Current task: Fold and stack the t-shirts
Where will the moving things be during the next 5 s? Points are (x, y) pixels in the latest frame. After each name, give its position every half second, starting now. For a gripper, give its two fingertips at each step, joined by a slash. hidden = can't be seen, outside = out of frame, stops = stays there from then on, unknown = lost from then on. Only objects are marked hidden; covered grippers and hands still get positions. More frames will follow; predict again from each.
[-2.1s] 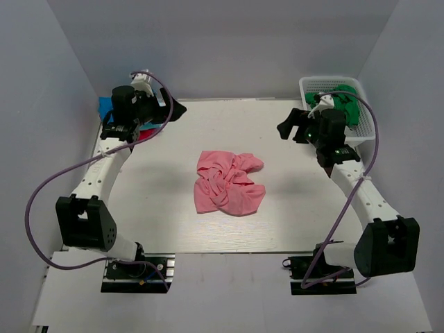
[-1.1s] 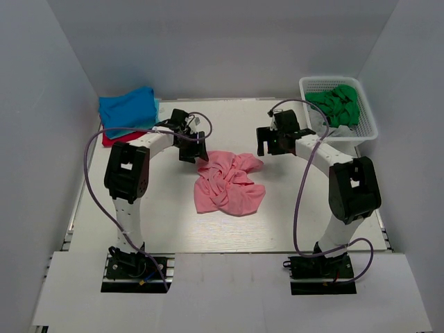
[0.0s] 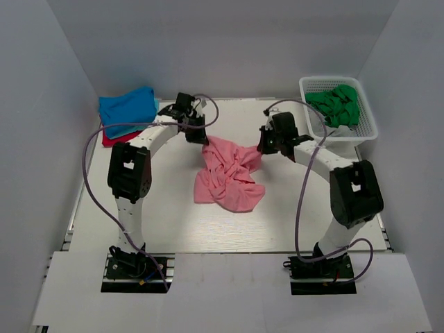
pink t-shirt: (230, 175) (231, 153) (232, 136) (233, 119) (228, 142) (232, 144) (232, 146) (230, 153) (225, 163) stops
robot's left gripper: (208, 143)/(208, 143) (201, 68)/(201, 68) (176, 47)/(176, 47) (176, 33)/(176, 33) (159, 120)/(178, 113) (173, 97)/(193, 92) (178, 156)/(196, 151) (170, 185)/(189, 176) (165, 176)/(185, 166) (172, 152)/(191, 146) (171, 151)/(190, 146)
robot's right gripper: (258, 148)/(258, 148) (281, 76)/(281, 76) (304, 58)/(304, 58) (291, 43)/(291, 43) (239, 110)/(255, 104) (254, 117)/(274, 114) (263, 152)/(282, 152) (263, 177)/(281, 177) (264, 182)/(284, 182) (276, 169)/(295, 174) (278, 155)/(296, 159)

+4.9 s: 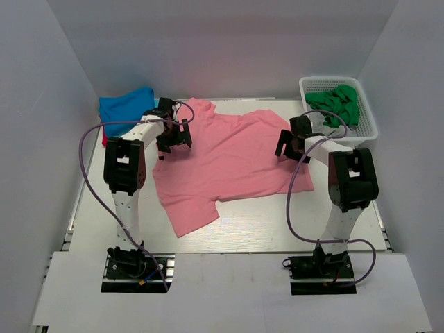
robot's left gripper: (171, 151)/(190, 146) (169, 150)/(189, 144) (169, 221)/(191, 211) (171, 239)/(194, 231) (182, 239)/(186, 237) (185, 230)/(185, 230) (188, 217)/(188, 217) (189, 210)/(189, 210) (181, 221)/(181, 221) (193, 190)/(193, 190) (185, 158)/(185, 158)
robot's right gripper: (279, 155)/(298, 160) (272, 143)/(291, 147) (275, 152)/(292, 160) (287, 141)/(304, 150) (291, 147)/(308, 156) (298, 168)/(316, 180) (299, 179)/(317, 191) (302, 183)/(312, 190) (310, 202)/(310, 202) (308, 194)/(308, 194) (307, 164)/(307, 164)

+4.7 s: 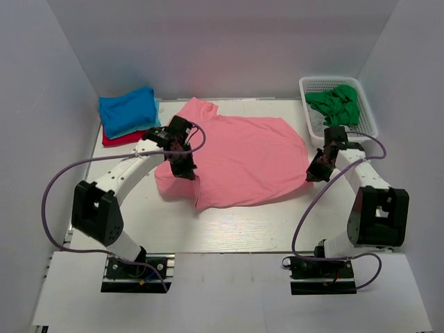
pink t-shirt: (232, 157) (231, 151) (230, 146) (230, 145) (230, 145) (230, 153) (230, 163) stops
robot's left gripper: (193, 178)/(193, 178) (184, 147)/(184, 147) (184, 139)/(184, 139) (172, 135)/(189, 124) (177, 166)/(194, 155) (170, 177)/(187, 165) (164, 187)/(182, 175) (177, 175)/(196, 166) (184, 186)/(204, 179) (194, 184)/(200, 182) (198, 179)/(198, 179)
robot's right gripper: (307, 180)/(307, 180) (307, 154)/(307, 154) (305, 143)/(305, 143) (292, 136)/(303, 141) (277, 147)/(294, 154) (284, 160)/(300, 171) (292, 179)/(310, 189) (281, 163)/(300, 170) (282, 163)/(300, 171) (285, 162)/(303, 171) (286, 163)/(304, 172)

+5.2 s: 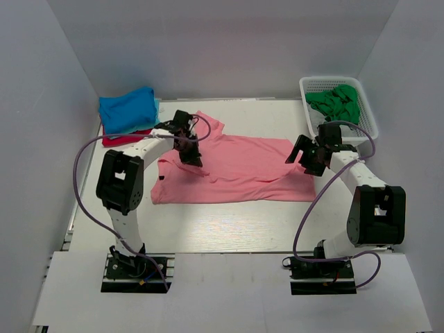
pink t-shirt: (230, 165) (230, 165) (231, 167) (232, 168) (232, 174) (231, 177) stops
robot's left gripper: (202, 165)/(202, 165) (198, 156)/(217, 154) (189, 152)/(209, 150) (178, 181)/(198, 176) (173, 193)/(193, 187) (173, 175)/(194, 169) (181, 137)/(201, 132) (185, 127)/(204, 123) (190, 119)/(208, 116) (194, 119)/(212, 119) (204, 121)/(204, 121)
robot's right gripper: (287, 162)/(304, 171) (287, 159)/(305, 168) (281, 163)/(299, 169) (284, 161)/(300, 171) (287, 172)/(304, 182) (275, 184)/(294, 190) (287, 179)/(307, 187) (291, 185)/(311, 193) (283, 158)/(303, 162) (279, 146)/(298, 149) (283, 145)/(303, 149)

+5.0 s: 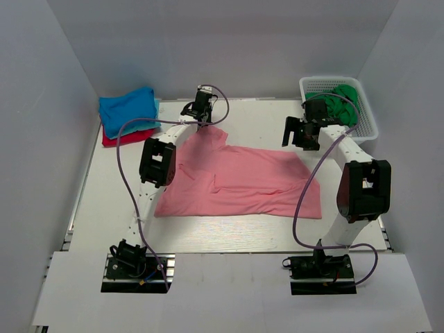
pink t-shirt: (232, 178) (232, 178) (232, 178) (232, 177) (232, 177) (235, 184) (237, 189) (237, 194) stops
robot's left gripper: (204, 121)/(204, 121) (199, 123)/(199, 123) (198, 126)/(198, 126) (198, 127)/(198, 127) (197, 118)/(197, 118) (188, 144)/(188, 144) (180, 169)/(180, 169) (182, 210)/(182, 209) (172, 190)/(194, 183) (167, 188)/(180, 185) (171, 186)/(171, 186)
robot's right gripper: (283, 145)/(303, 149) (284, 147)/(304, 151) (286, 150)/(305, 154) (288, 153)/(294, 155) (292, 154)/(292, 154) (292, 155)/(293, 155) (295, 161)/(296, 161) (294, 169)/(298, 170) (290, 173)/(311, 176) stops

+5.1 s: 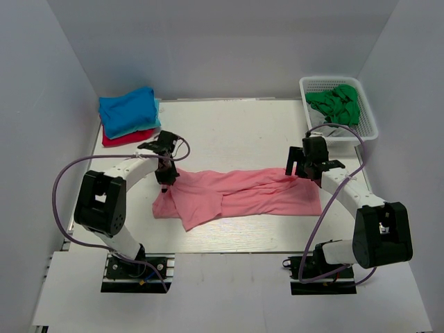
pink t-shirt: (236, 196) (235, 193) (233, 190) (234, 190) (235, 190) (235, 191) (233, 194) (230, 194) (230, 194) (230, 194) (226, 192)
robot's left gripper: (171, 183)/(171, 183) (171, 170)/(171, 170) (149, 168)/(170, 163) (163, 167)/(184, 161) (170, 180)/(189, 172) (168, 180)/(187, 172) (161, 180)/(181, 171) (153, 166)/(173, 158) (173, 157)/(192, 149) (179, 168)/(197, 160) (172, 167)/(190, 158)
robot's right gripper: (290, 170)/(311, 173) (289, 171)/(311, 174) (289, 168)/(310, 171) (282, 172)/(303, 172) (294, 173)/(314, 178) (305, 178)/(324, 187) (310, 184)/(329, 197) (307, 188)/(323, 203) (304, 190)/(320, 204) (297, 168)/(319, 172) (278, 169)/(295, 164)

